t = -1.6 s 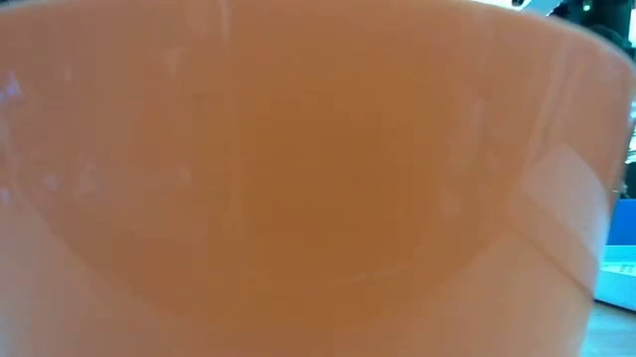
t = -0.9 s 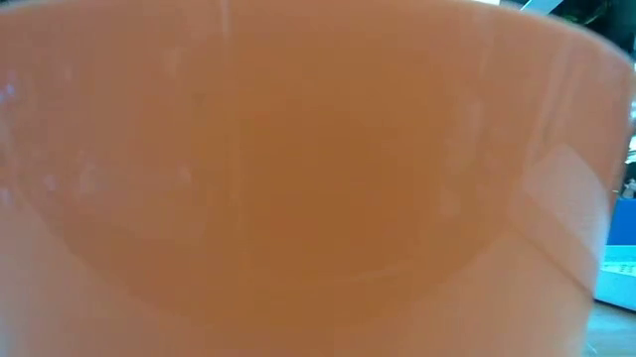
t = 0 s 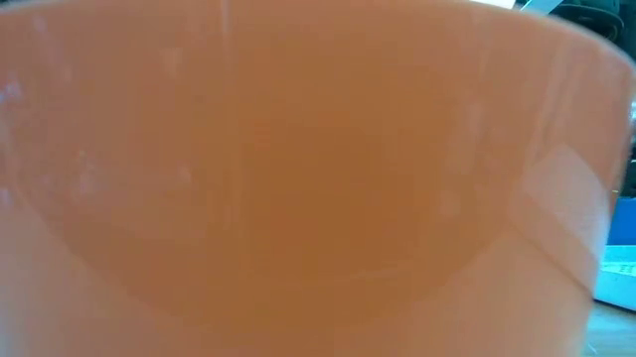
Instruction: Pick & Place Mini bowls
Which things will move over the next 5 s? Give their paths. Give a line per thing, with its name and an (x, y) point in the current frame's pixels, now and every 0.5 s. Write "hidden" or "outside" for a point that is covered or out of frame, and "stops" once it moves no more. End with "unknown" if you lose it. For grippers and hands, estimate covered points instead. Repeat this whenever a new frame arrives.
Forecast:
blue mini bowl: (624, 222) (629, 179) hidden hidden hidden hidden hidden hidden hidden hidden hidden

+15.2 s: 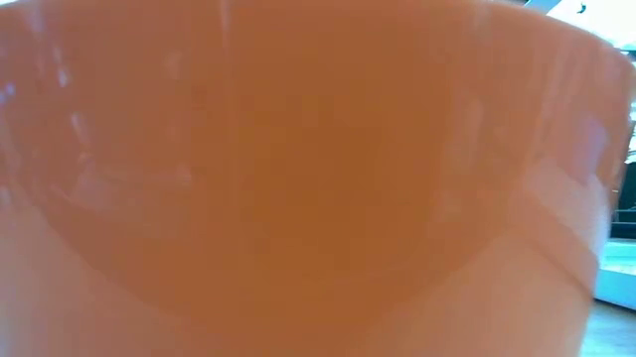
red mini bowl: hidden hidden hidden hidden hidden hidden hidden hidden (547, 15) (601, 26) hidden

